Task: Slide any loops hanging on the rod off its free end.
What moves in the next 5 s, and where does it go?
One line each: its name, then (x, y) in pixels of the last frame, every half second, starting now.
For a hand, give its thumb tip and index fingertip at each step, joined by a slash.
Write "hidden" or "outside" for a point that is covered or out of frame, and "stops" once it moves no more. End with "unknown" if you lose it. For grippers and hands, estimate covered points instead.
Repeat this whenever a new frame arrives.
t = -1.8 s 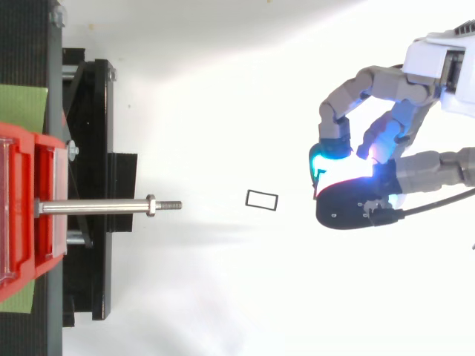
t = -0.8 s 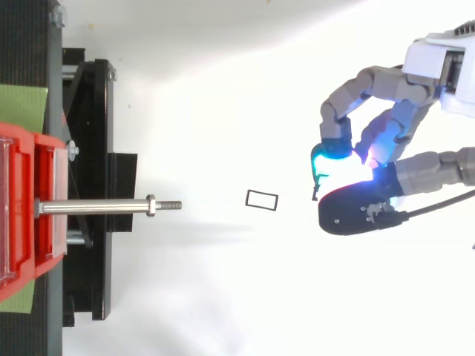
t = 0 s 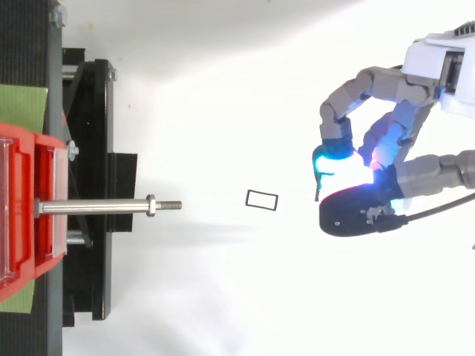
grey robot hand: (327, 201)/(328, 190) (330, 211)/(327, 191) (326, 203)/(327, 190) (326, 200)/(329, 190) (331, 213)/(329, 191) (328, 210)/(329, 191) (327, 207)/(328, 191) (327, 205)/(328, 191) (322, 198)/(326, 191) stops

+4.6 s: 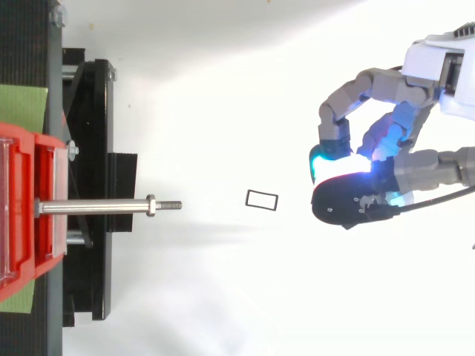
black rectangular loop: (332, 195) (332, 196) (332, 197) (327, 202) (327, 205) stops
black rectangular loop: (330, 197) (330, 198) (330, 199) (325, 204) (324, 207) (324, 208) stops
grey robot hand: (319, 192)/(324, 191) (322, 196)/(325, 192) (324, 198)/(325, 194) (335, 224)/(324, 200) (334, 227)/(323, 202) (332, 227)/(322, 204) (329, 227)/(322, 206) (326, 224)/(321, 207) (322, 218)/(319, 207) (318, 211)/(318, 207) (321, 216)/(318, 208)

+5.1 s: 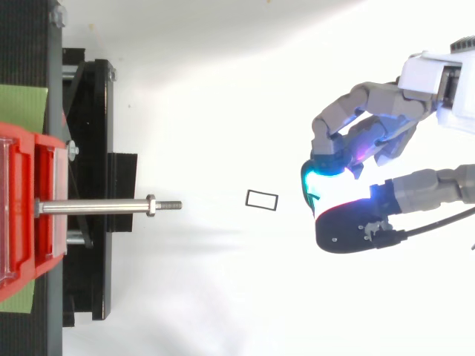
black rectangular loop: (324, 206) (324, 207) (304, 195) (284, 183) (280, 181) (280, 181) (280, 181) (280, 181) hidden (280, 181) (280, 181)
black rectangular loop: (322, 211) (322, 211) (320, 215) (318, 218) (318, 220) (319, 221) (304, 228) (277, 240) (278, 253) (316, 248) (364, 174)
grey robot hand: (322, 218)/(318, 208) (322, 220)/(318, 209) (325, 227)/(317, 212) (329, 235)/(316, 215) (329, 238)/(317, 217) (331, 242)/(318, 219) (317, 250)/(302, 225) (292, 260)/(274, 236) (295, 270)/(276, 250) (336, 266)/(314, 247) (394, 191)/(361, 177)

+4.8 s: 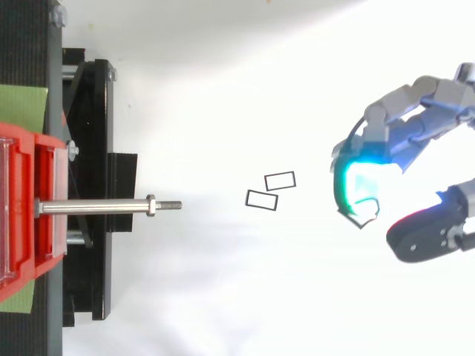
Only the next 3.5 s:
black rectangular loop: (359, 212) (371, 116) (360, 145) (356, 160) (352, 175) (350, 184) stops
grey robot hand: (390, 232)/(355, 214) (399, 128)/(368, 122) (388, 165)/(357, 148) (383, 182)/(353, 161) (378, 200)/(348, 174) (375, 211)/(346, 182) stops

